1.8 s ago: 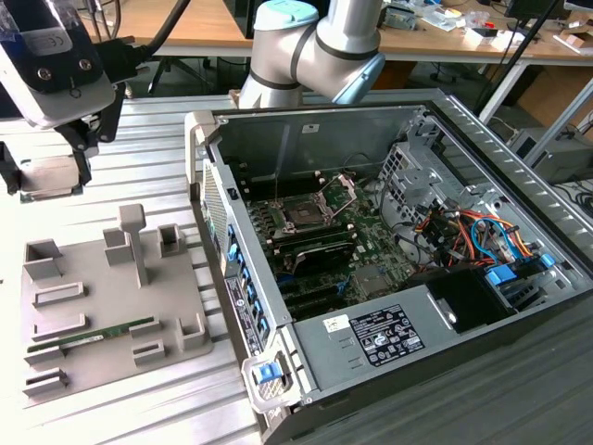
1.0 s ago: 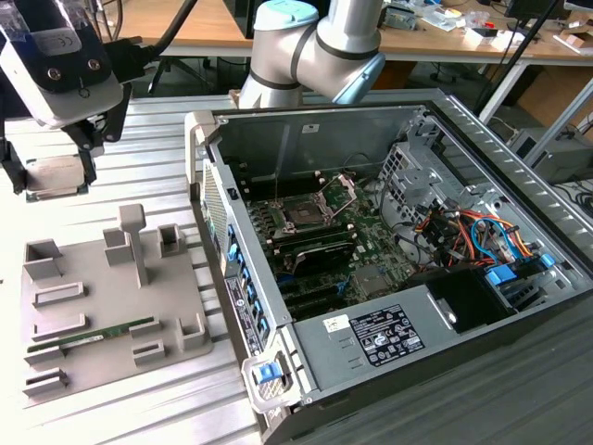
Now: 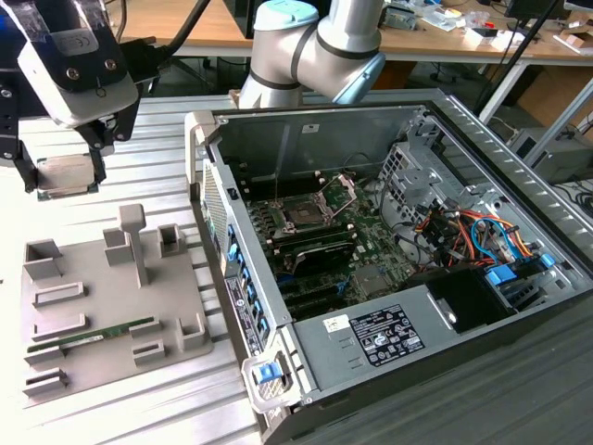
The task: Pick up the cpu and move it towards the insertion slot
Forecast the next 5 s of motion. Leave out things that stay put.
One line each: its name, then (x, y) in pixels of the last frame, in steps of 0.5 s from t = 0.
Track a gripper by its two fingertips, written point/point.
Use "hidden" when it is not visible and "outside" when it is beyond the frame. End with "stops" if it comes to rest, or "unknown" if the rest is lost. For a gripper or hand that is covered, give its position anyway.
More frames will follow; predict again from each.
silver CPU chip: (67, 176) (70, 176) (72, 175) (75, 175) (78, 175) (82, 174) (84, 174) (87, 174) (89, 173) stops
gripper: (102, 180)/(45, 190) (104, 180)/(48, 189) (107, 179)/(51, 189) (109, 179)/(54, 188) (112, 179)/(57, 188) (115, 178)/(60, 188) (117, 178)/(63, 187) (120, 178)/(66, 187) (122, 177)/(68, 187) stops

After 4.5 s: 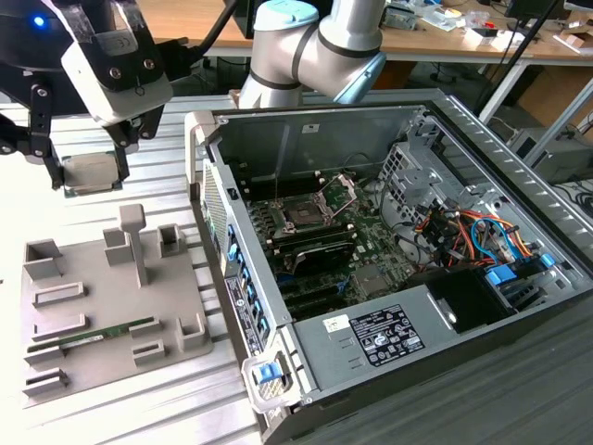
silver CPU chip: (92, 173) (94, 173) (96, 173) (98, 172) (101, 172) (104, 172) (107, 172) (110, 171) (114, 171) (117, 171) (121, 171)
gripper: (124, 177)/(70, 186) (126, 177)/(72, 186) (127, 177)/(74, 186) (129, 176)/(76, 186) (131, 176)/(78, 185) (133, 176)/(80, 185) (137, 175)/(85, 184) (144, 175)/(92, 183) (146, 174)/(94, 183) (149, 174)/(97, 183) (151, 174)/(99, 182)

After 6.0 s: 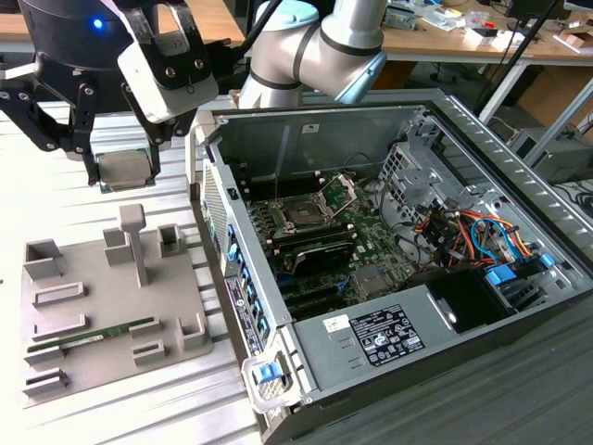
silver CPU chip: (125, 170) (127, 170) (130, 170) (133, 169) (136, 169) (139, 169) (141, 168) (144, 168) (146, 168) (148, 167) (151, 167)
gripper: (155, 173)/(104, 182) (157, 173)/(106, 182) (159, 173)/(108, 181) (161, 172)/(111, 181) (165, 172)/(115, 180) (167, 172)/(117, 180) (169, 171)/(120, 180) (171, 171)/(122, 179) (173, 171)/(125, 179) stops

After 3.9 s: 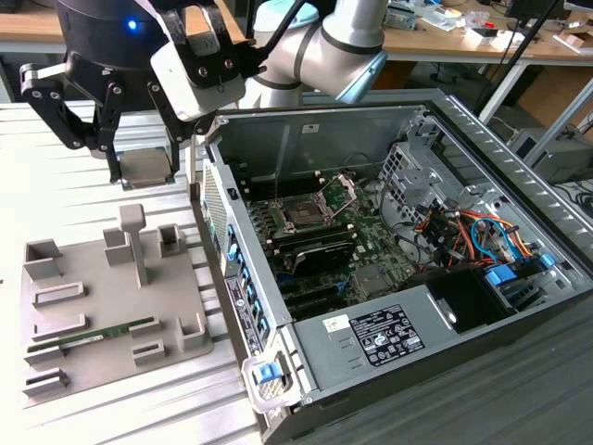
silver CPU chip: (145, 168) (148, 168) (150, 167) (153, 167) (155, 166) (158, 166) (161, 166) (164, 166) (167, 166) stops
gripper: (173, 171)/(124, 179) (175, 171)/(127, 179) (177, 170)/(129, 179) (180, 170)/(132, 178) (182, 170)/(134, 178) (185, 169)/(137, 177) (187, 169)/(140, 177) (190, 169)/(143, 177) (192, 168)/(145, 176) (194, 168)/(147, 176) (196, 168)/(150, 176)

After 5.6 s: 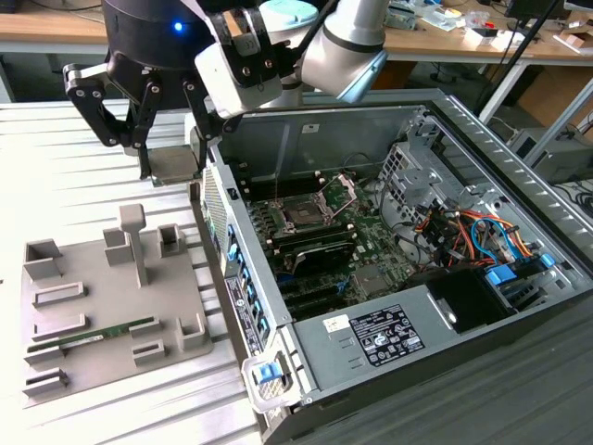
silver CPU chip: (173, 165) (176, 164) (178, 164) (179, 164) (180, 164) (182, 164) (183, 164) (185, 164) (187, 163) stops
gripper: (199, 167)/(152, 175) (201, 167)/(154, 175) (202, 167)/(156, 175) (203, 167)/(157, 175) (205, 167)/(159, 175) (206, 167)/(160, 174) (207, 166)/(162, 174) (208, 166)/(163, 174) stops

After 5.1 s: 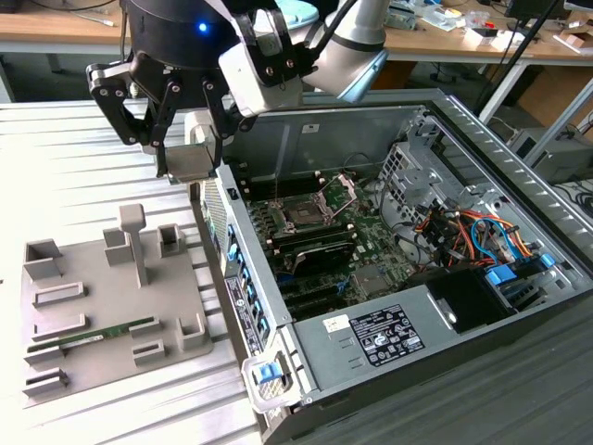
silver CPU chip: (190, 163) (192, 163) (194, 162) (196, 162) (196, 162) (197, 162) (198, 162) (201, 162) stops
gripper: (213, 166)/(168, 173) (215, 165)/(170, 173) (217, 165)/(172, 173) (218, 165)/(174, 173) (219, 165)/(174, 173) (220, 165)/(175, 172) (221, 165)/(176, 172) (224, 164)/(180, 172) stops

